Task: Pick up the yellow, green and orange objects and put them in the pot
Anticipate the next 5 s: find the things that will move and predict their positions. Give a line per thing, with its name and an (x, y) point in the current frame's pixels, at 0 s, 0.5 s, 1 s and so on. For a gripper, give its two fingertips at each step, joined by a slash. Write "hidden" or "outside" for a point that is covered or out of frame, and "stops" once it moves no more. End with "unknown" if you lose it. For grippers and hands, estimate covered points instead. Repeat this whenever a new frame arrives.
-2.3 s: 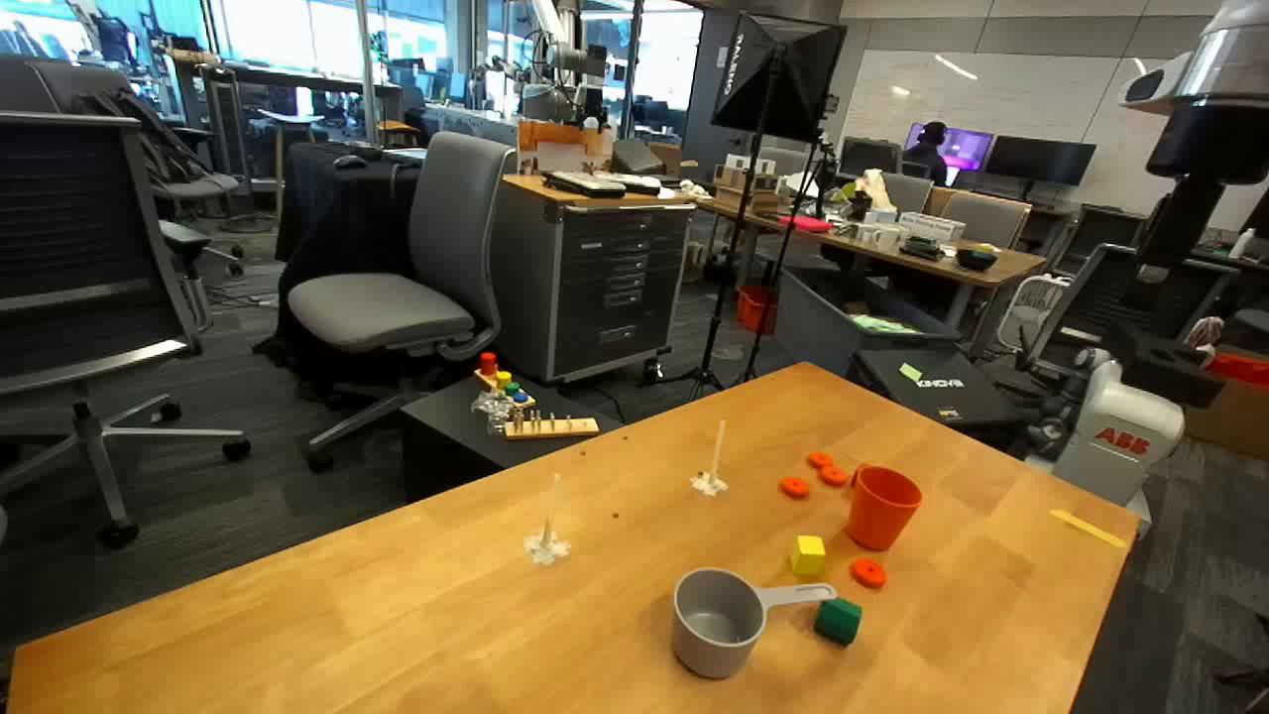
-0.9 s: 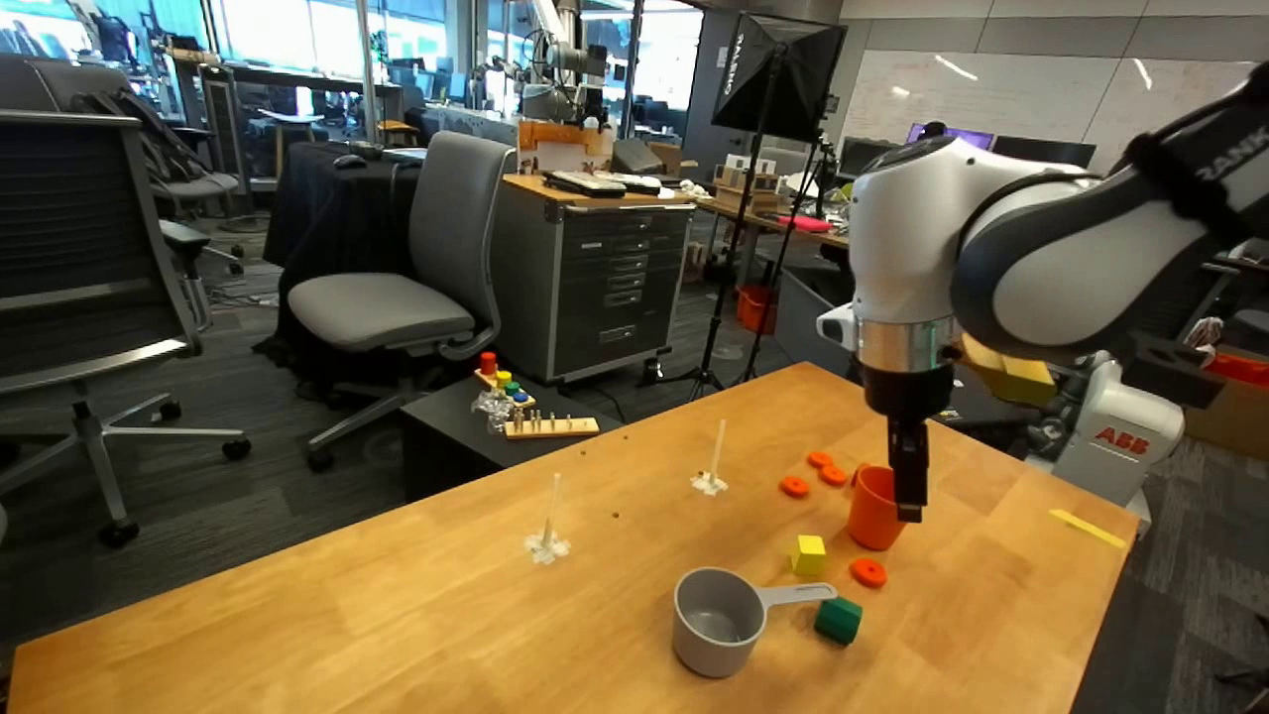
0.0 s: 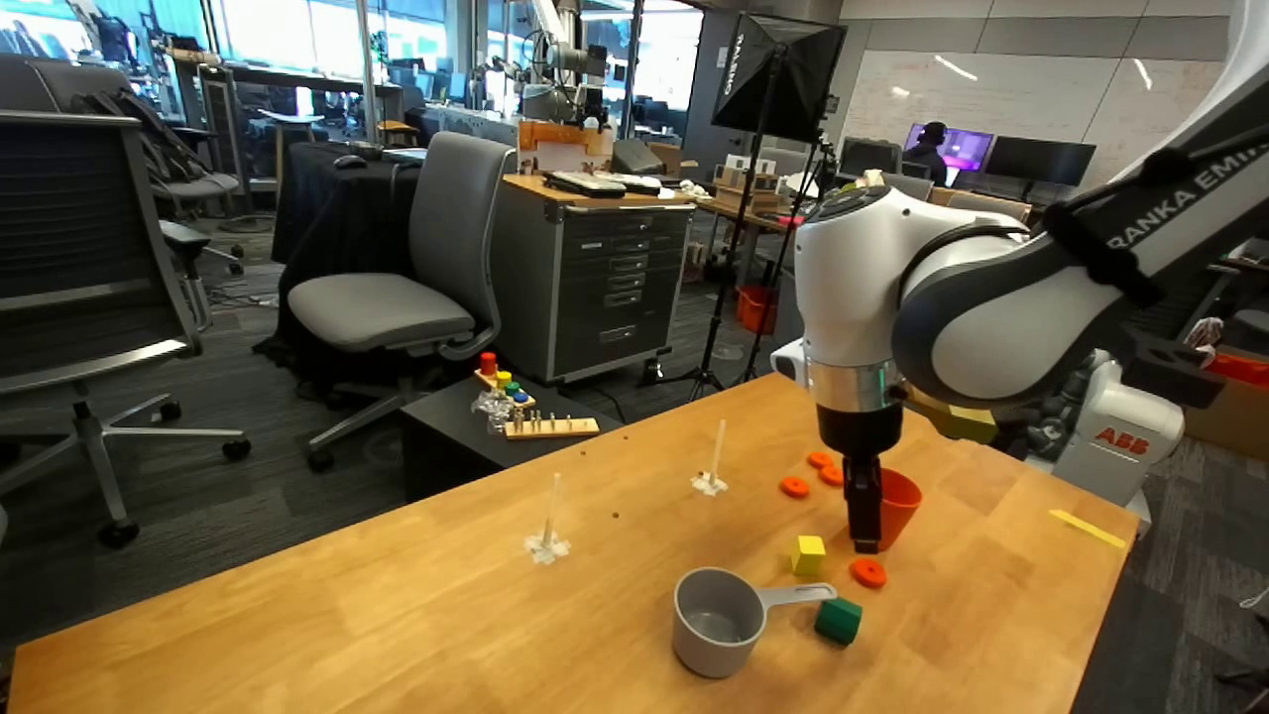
yellow cube: (807, 555) (807, 555) (807, 555) (808, 557) (813, 564) (795, 553) (777, 541) (760, 568) (742, 595) (714, 608) (700, 612)
green block: (837, 621) (855, 620) (874, 619) (888, 619) stops
gripper: (861, 490)/(866, 548) (821, 525)/(827, 586) (798, 543)/(807, 602) (798, 552)/(805, 592) (809, 566)/(812, 585) (777, 581)/(779, 602) (769, 542)/(772, 562) (770, 549)/(773, 570) (738, 596)/(741, 620) (708, 578)/(712, 625) (758, 522)/(761, 582)

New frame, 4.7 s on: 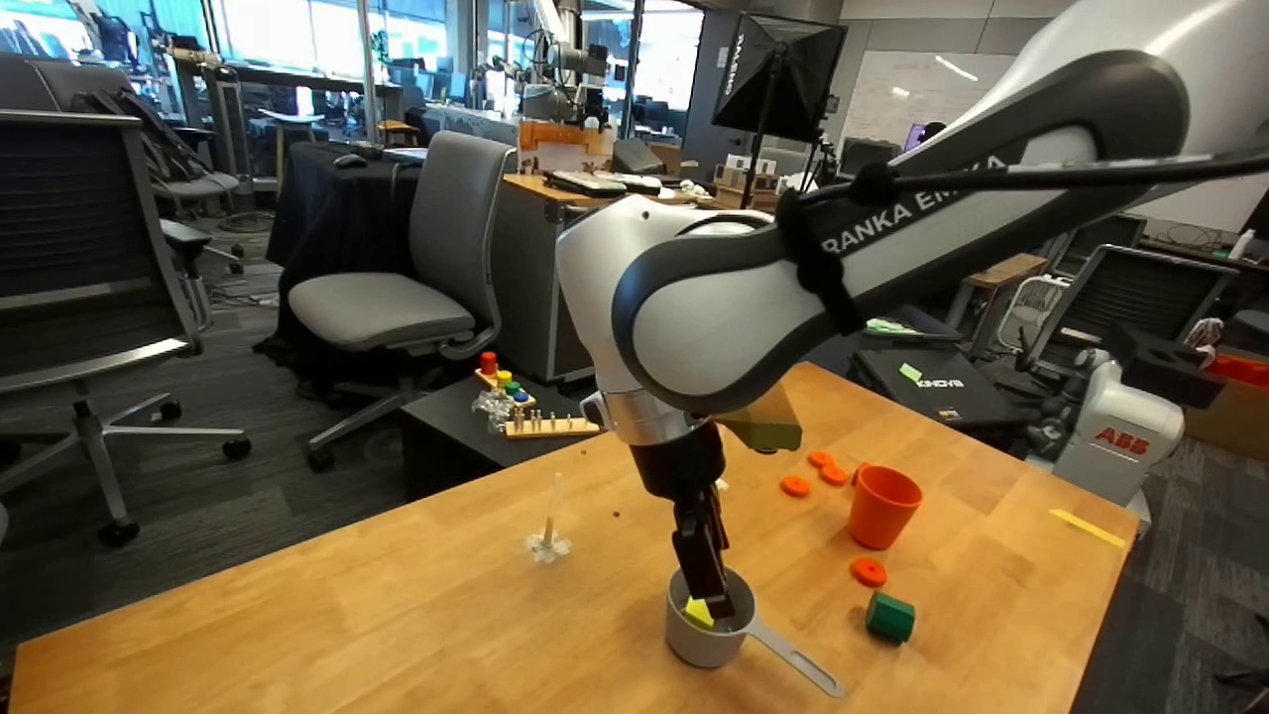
green block: (888, 619) (888, 619) (888, 619) (889, 620) (890, 622) (851, 593) (762, 548) (701, 568) (721, 594) stops
gripper: (720, 550)/(724, 610) (802, 523)/(804, 582) (862, 587)/(868, 654) (894, 609)/(900, 670) (909, 622)/(913, 652) (878, 600)/(881, 629) (774, 544)/(774, 575) (729, 539)/(728, 576) (721, 525)/(717, 591) (766, 417)/(756, 469) (891, 348)/(869, 385)

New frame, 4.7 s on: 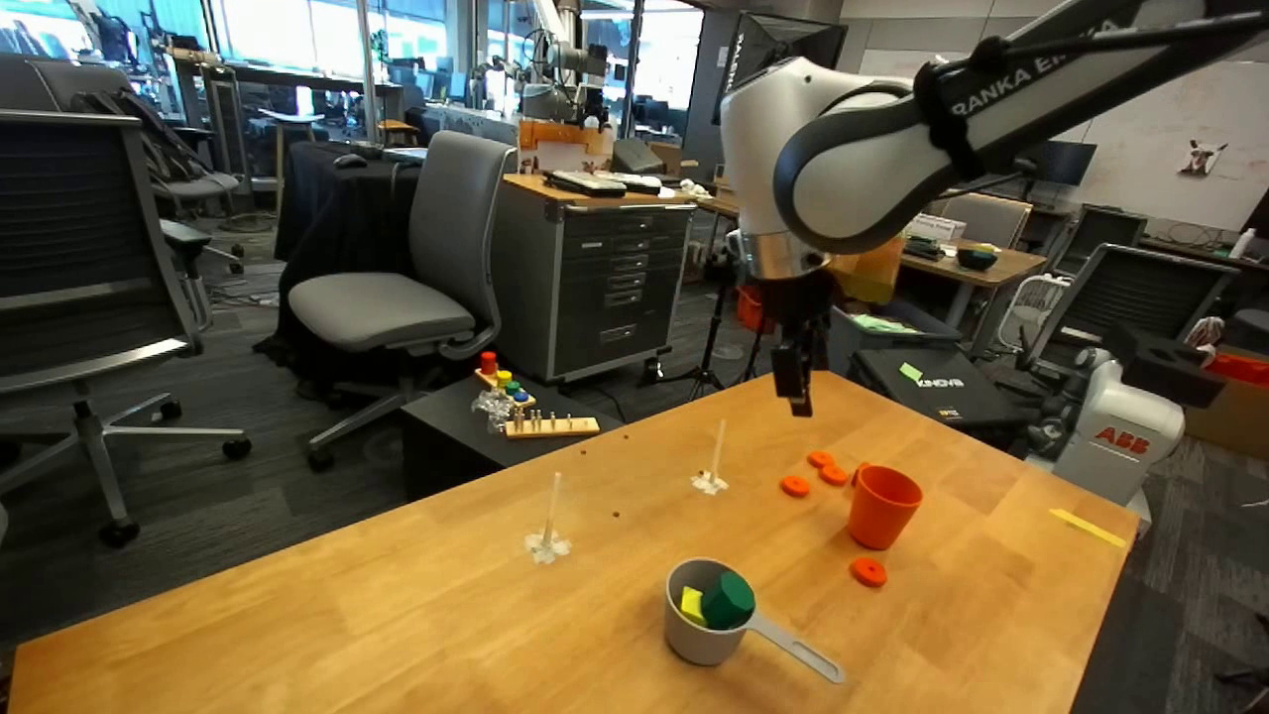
orange block: (866, 478) (866, 478) (866, 478) (866, 478) (866, 478) (866, 478) (866, 478) (866, 476) (854, 446) (803, 396) (779, 473)
gripper: (821, 370)/(804, 413) (905, 350)/(882, 385) (902, 376)/(877, 411) (914, 390)/(883, 418) (926, 431)/(889, 454) (914, 449)/(876, 471) (899, 464)/(861, 486) (882, 479)/(862, 491) (867, 450)/(852, 458) (806, 396)/(791, 400) (771, 469)/(756, 473)

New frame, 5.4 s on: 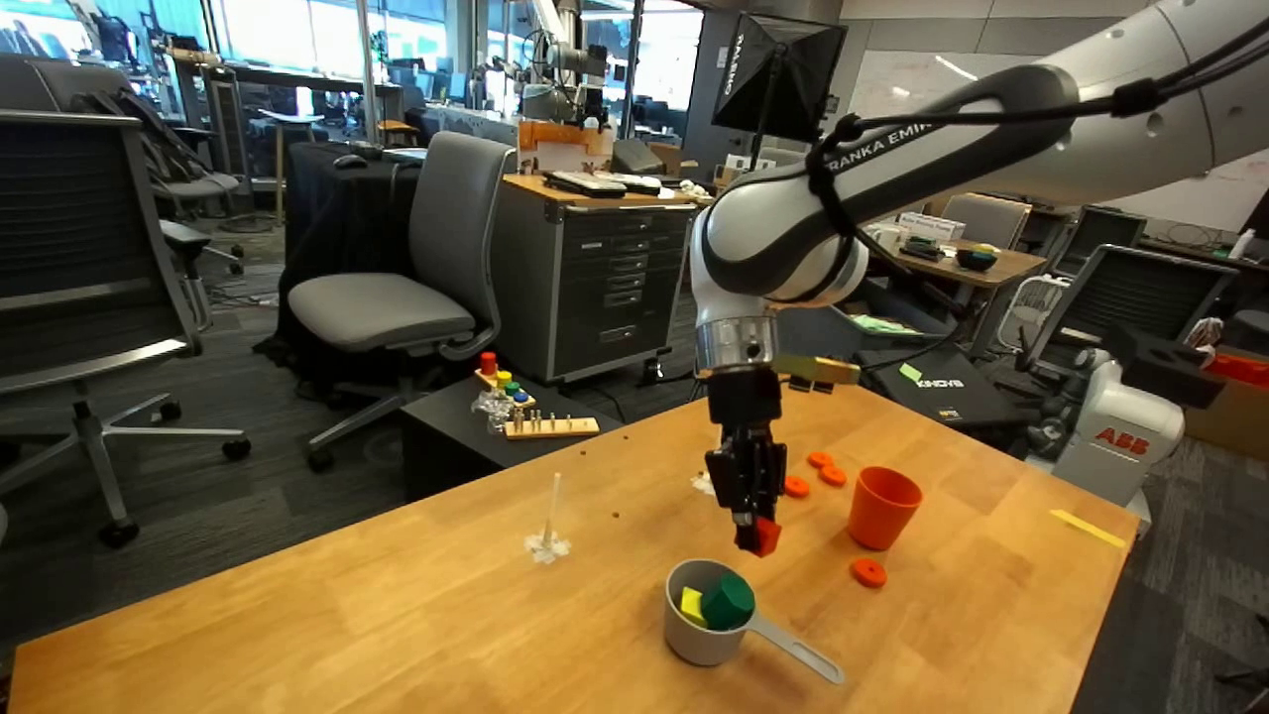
orange block: (759, 535) (743, 523) (737, 531) (731, 540) (725, 546) (716, 563) (690, 587) stops
gripper: (768, 541)/(754, 549) (752, 530)/(737, 539) (745, 522)/(731, 536) (741, 539)/(728, 559) (735, 540)/(722, 562) (736, 538)/(718, 573) (743, 508)/(710, 566) (774, 420)/(738, 460) (816, 321)/(773, 339) (808, 270)/(765, 277) (781, 291)/(743, 292)

